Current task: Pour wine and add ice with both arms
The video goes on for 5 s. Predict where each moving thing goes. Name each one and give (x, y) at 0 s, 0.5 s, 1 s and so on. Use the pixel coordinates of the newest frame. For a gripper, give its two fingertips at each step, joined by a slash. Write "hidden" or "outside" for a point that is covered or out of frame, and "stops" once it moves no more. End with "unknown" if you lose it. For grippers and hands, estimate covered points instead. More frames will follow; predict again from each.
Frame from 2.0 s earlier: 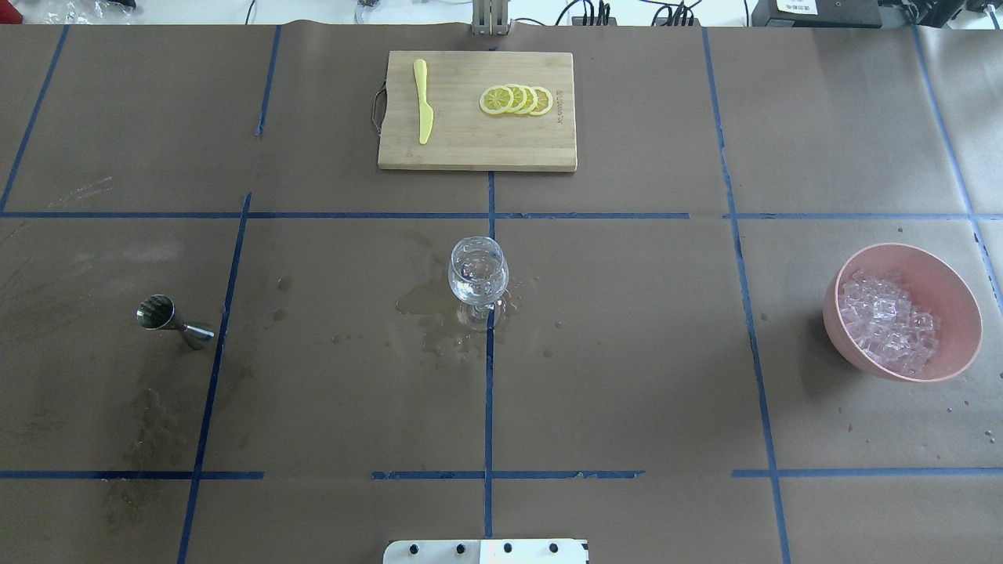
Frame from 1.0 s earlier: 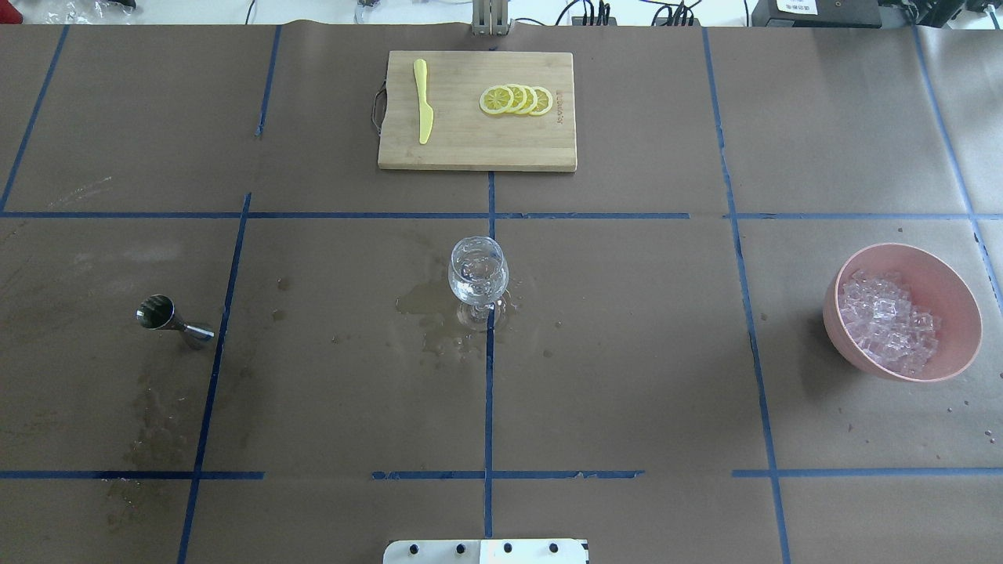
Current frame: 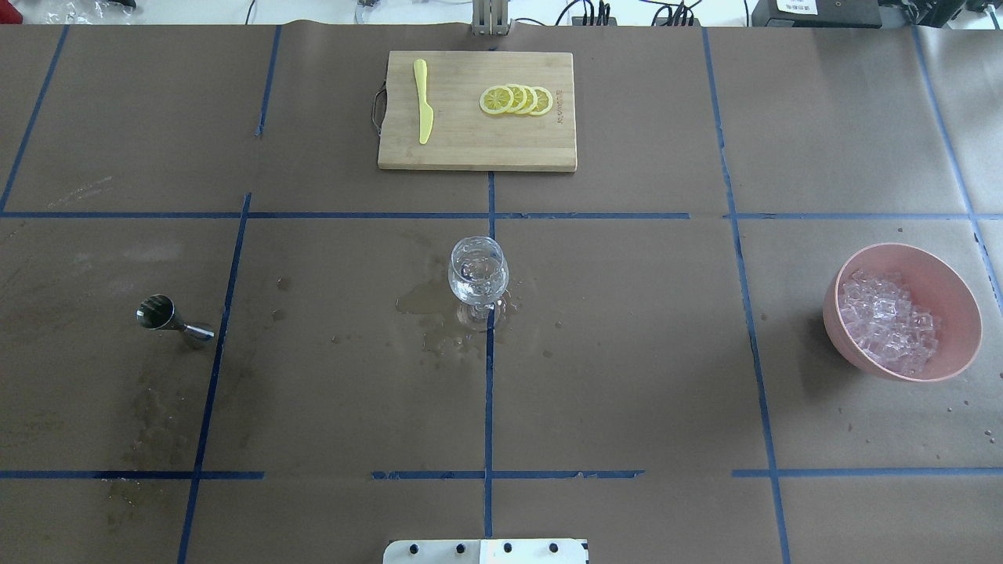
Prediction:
robot's left gripper: outside outside outside outside outside/(34, 276) (41, 287)/(98, 292) (80, 318)/(137, 321) (94, 336)/(156, 344) (119, 344)/(182, 353) (127, 339)/(189, 346) (148, 339)/(208, 345)
robot's right gripper: outside outside (979, 249)/outside (973, 249)/outside (967, 241)/outside (961, 234)/(1000, 206) stops

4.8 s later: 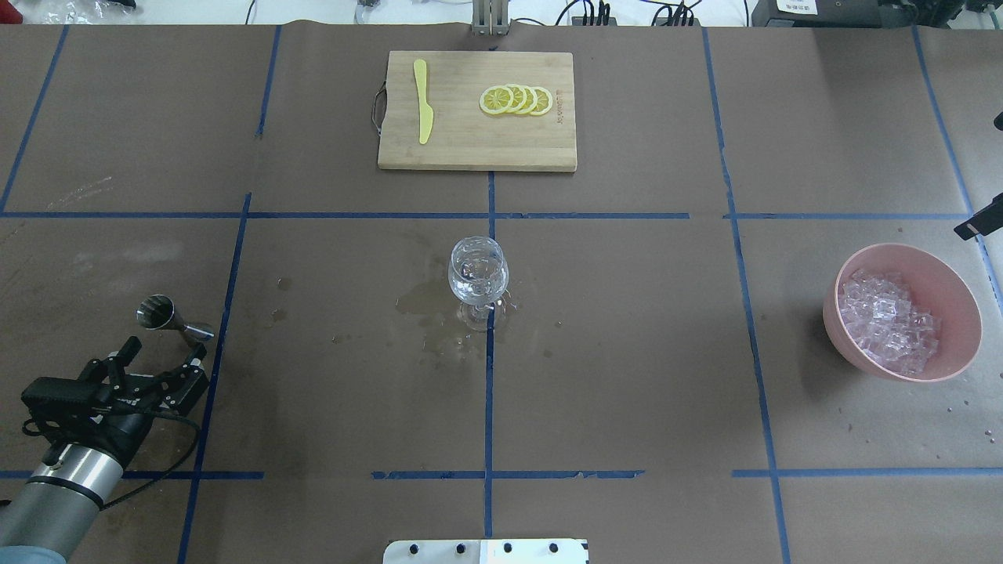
steel jigger: (174, 323) (174, 323) (174, 323) (174, 323) (174, 323) (172, 322) (171, 319) (167, 305) (194, 263) (275, 235) (345, 222)
robot's left gripper: (142, 339)/(203, 345) (149, 339)/(207, 345) (146, 330)/(205, 335) (151, 322)/(209, 326) (164, 319)/(203, 321) (171, 313)/(195, 315) (177, 311)/(194, 311) (175, 297)/(188, 298) (198, 253)/(213, 254) (277, 228)/(291, 232) (364, 214)/(379, 223)
robot's right gripper: (962, 233)/(1000, 204) (962, 233)/(999, 203) (962, 233)/(1000, 203) (961, 231)/(999, 201) (961, 231)/(998, 201) (961, 231)/(998, 200) (960, 229)/(997, 199) (959, 228)/(997, 197) (956, 222)/(993, 191) (953, 218)/(990, 186) (933, 203)/(976, 177)

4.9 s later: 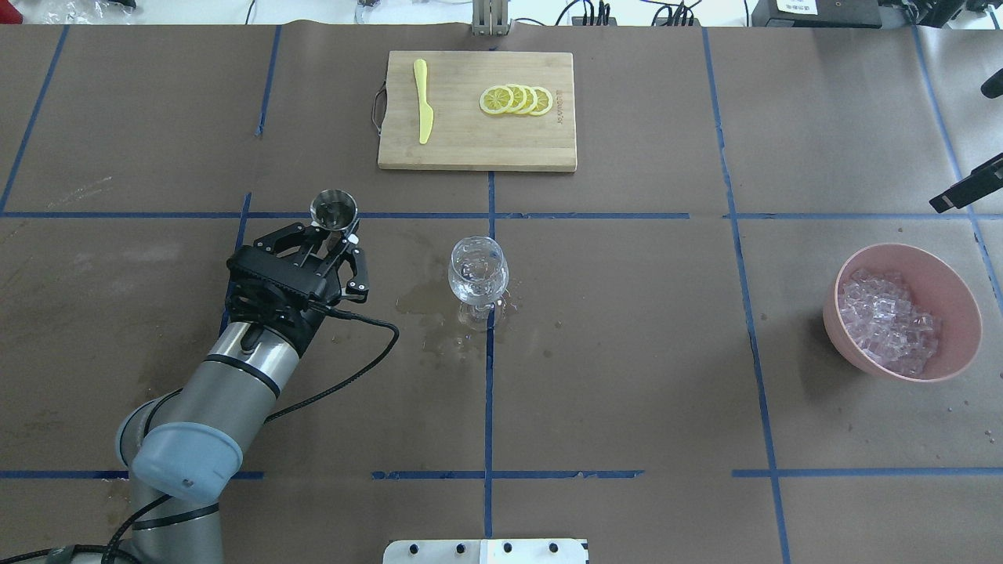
steel jigger: (339, 222) (368, 221) (398, 219) (421, 217) (422, 216) (422, 215) (423, 208) (426, 195) (429, 182) (416, 193) (321, 224)
robot's left gripper: (352, 212)/(367, 220) (401, 219)/(414, 229) (417, 203)/(427, 216) (418, 195)/(426, 209) (421, 194)/(426, 208) (424, 193)/(428, 206) (427, 185)/(426, 198) (433, 177)/(430, 189) (429, 155)/(431, 170) (412, 179)/(423, 192) (327, 216)/(341, 225)
robot's right gripper: (935, 205)/(978, 177) (931, 201)/(979, 182) (931, 201)/(981, 184) (931, 201)/(982, 185) (931, 201)/(982, 185) (931, 201)/(981, 185) (930, 200)/(981, 184) (929, 199)/(980, 183) (927, 195)/(979, 181) (931, 200)/(987, 191) (915, 199)/(971, 194)

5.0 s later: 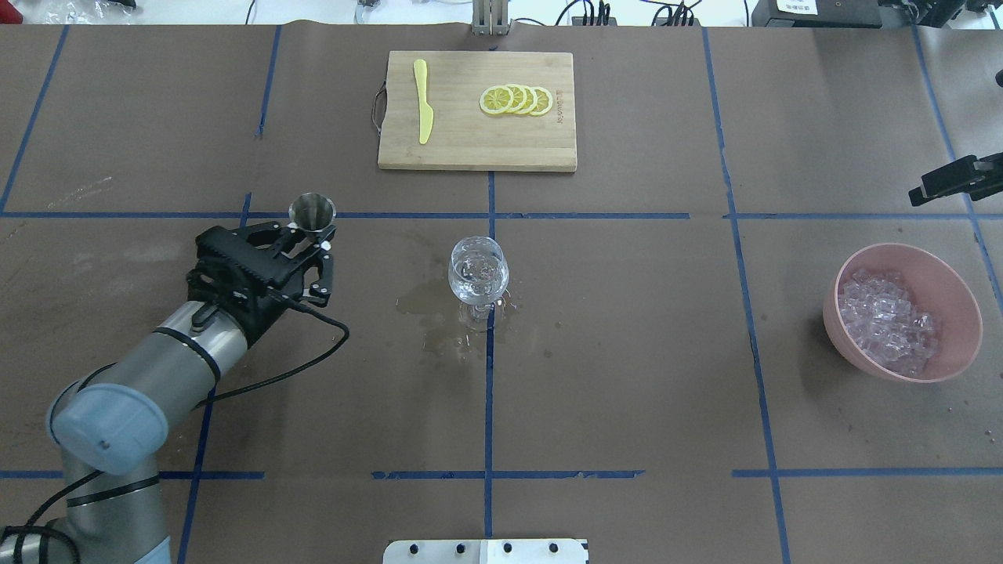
steel jigger: (315, 226) (218, 257) (130, 287) (124, 306) (132, 311) (139, 316) (144, 320) (144, 330) stops
robot's left gripper: (319, 219)/(333, 227) (209, 254)/(222, 259) (140, 286)/(153, 288) (138, 302)/(151, 303) (151, 308)/(164, 310) (155, 311)/(168, 313) (158, 316)/(171, 318) (157, 318)/(175, 321) (149, 318)/(185, 325) (149, 329)/(189, 341) (129, 338)/(174, 353)
robot's right gripper: (915, 199)/(970, 194) (905, 194)/(959, 188) (903, 193)/(956, 184) (902, 191)/(954, 181) (903, 192)/(955, 182) (904, 193)/(955, 183) (906, 196)/(958, 186) (908, 199)/(960, 190) (912, 203)/(964, 193) stops

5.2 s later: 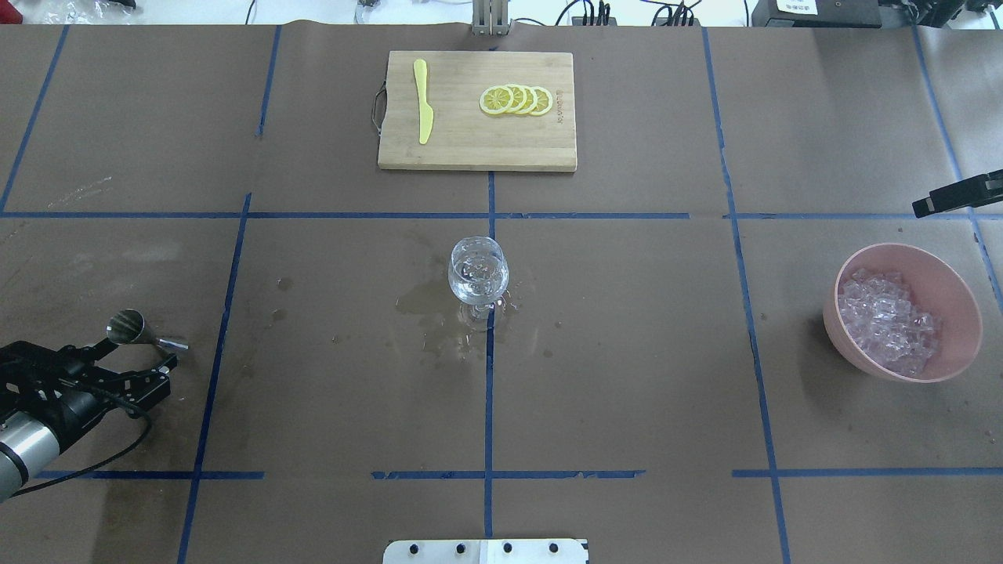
clear ice cube: (875, 316) (875, 316) (875, 316) (875, 316) (875, 316) (875, 316) (875, 316) (875, 316) (877, 309) (879, 291) (741, 268)
robot's left gripper: (122, 340)/(175, 357) (98, 356)/(153, 377) (39, 357)/(95, 382) (12, 326)/(66, 354) outside/(12, 308) outside outside stops
robot's right gripper: (917, 210)/(968, 200) (920, 213)/(971, 203) (921, 215)/(972, 205) (921, 222)/(972, 212) (894, 264)/(942, 254) (878, 307)/(927, 297) (871, 321)/(919, 309) (873, 318)/(907, 309) (878, 315)/(896, 310) (880, 299)/(893, 295) (853, 233)/(866, 231)

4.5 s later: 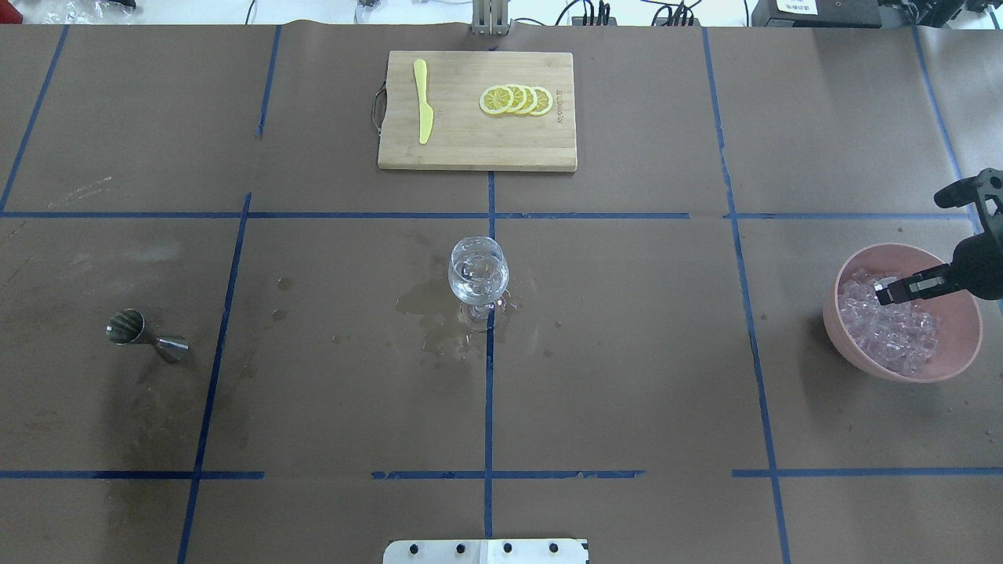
clear ice cube: (882, 291) (745, 269) (607, 246) (493, 232) (469, 250) (473, 269) (476, 273) stops
robot's right gripper: (880, 300)/(893, 296) (855, 235)/(869, 232) (648, 218)/(664, 220) (483, 235)/(501, 239) (470, 242)/(488, 247) (467, 262)/(486, 267) (459, 246)/(513, 259) (592, 180)/(656, 192) (781, 130)/(840, 123) (920, 115)/(973, 102) (1001, 164)/outside

